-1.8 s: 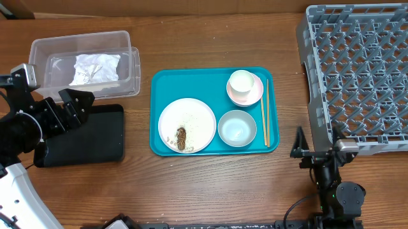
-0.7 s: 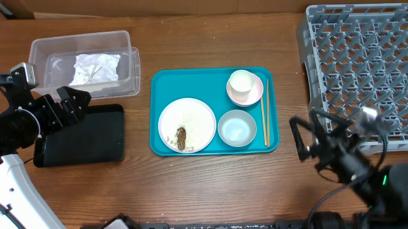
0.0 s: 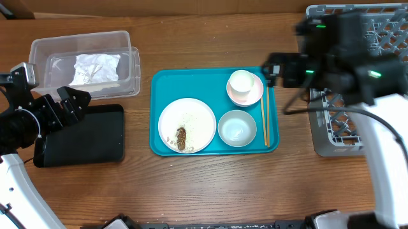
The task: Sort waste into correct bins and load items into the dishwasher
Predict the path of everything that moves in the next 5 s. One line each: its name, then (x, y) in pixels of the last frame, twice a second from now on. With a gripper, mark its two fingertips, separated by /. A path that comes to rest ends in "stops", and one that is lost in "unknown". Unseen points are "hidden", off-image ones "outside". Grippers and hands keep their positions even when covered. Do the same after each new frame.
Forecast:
small white cup: (242, 83) (242, 83) (242, 83) (242, 81) (246, 74) (250, 66) (311, 41) hidden hidden hidden hidden
robot's right gripper: (258, 71)/(293, 69) (224, 73)/(254, 67) (223, 78)/(240, 77) (222, 83)/(235, 82) (230, 85)/(232, 85) (233, 72)/(233, 72) (308, 23)/(308, 23) outside outside outside outside

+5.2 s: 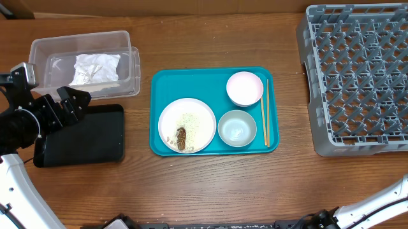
robot's right gripper: outside outside outside outside outside outside outside outside outside (270, 18)/(280, 26) (219, 70)/(246, 74)

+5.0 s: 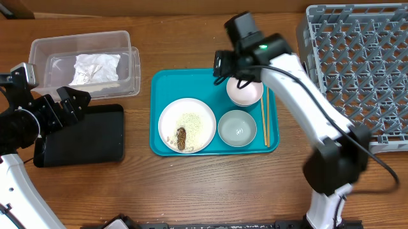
pink bowl: (245, 89) (245, 89) (245, 89) (243, 90) (255, 63) (315, 47) (403, 59) (405, 75) (395, 75) (401, 83) (405, 95)
robot's right gripper: (219, 70)/(246, 74) (226, 79)/(240, 80) (219, 88)/(232, 89) (225, 95)/(230, 95) (225, 68)/(225, 68) (318, 18)/(318, 18) (406, 45)/(407, 45) outside (406, 62)/(406, 62) outside outside

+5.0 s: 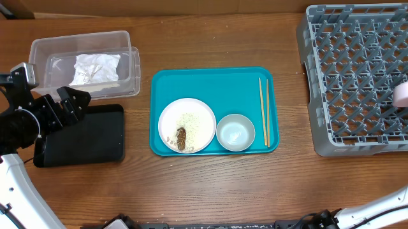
pink bowl: (405, 95) (400, 108) (396, 118) stops
pale grey bowl: (235, 132) (235, 132) (235, 132) (235, 132) (235, 132) (235, 132) (237, 132) (243, 132) (246, 79) (314, 37) (348, 39)
robot's right gripper: outside outside outside (320, 66)/(327, 71) (233, 103)/(247, 103) (221, 117)/(232, 122) (222, 115)/(232, 122) (229, 125)/(230, 125) (232, 67)/(232, 67) (378, 12)/(378, 12) (398, 26)/(398, 26)

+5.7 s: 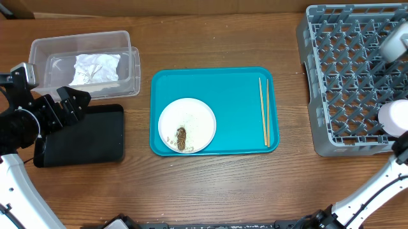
pale grey bowl: (395, 42) (387, 52) (395, 55) (399, 60) (397, 70) (396, 76) (396, 76) (396, 76) (396, 76) (390, 74) (388, 74)
robot's right gripper: (399, 37)/(399, 37) (398, 45)/(398, 45) outside outside outside outside outside outside outside (398, 65)/(398, 65) (385, 53)/(385, 53)

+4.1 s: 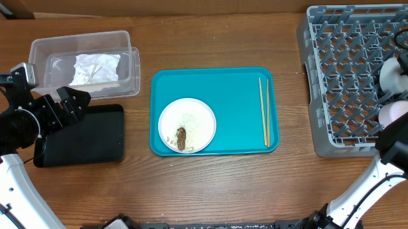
wooden chopstick: (263, 112) (263, 112) (263, 112) (263, 112) (263, 112) (263, 112) (263, 112) (263, 112) (262, 113) (270, 100) (284, 77)
robot's right gripper: outside (397, 62)/(397, 62) (378, 44)/(378, 45) (310, 46)/(330, 60) (248, 81)/(269, 81) (256, 103)/(266, 104) (258, 104)/(268, 104) (256, 105)/(266, 104) (258, 107)/(264, 106) (263, 108)/(263, 108) (313, 51)/(314, 51)

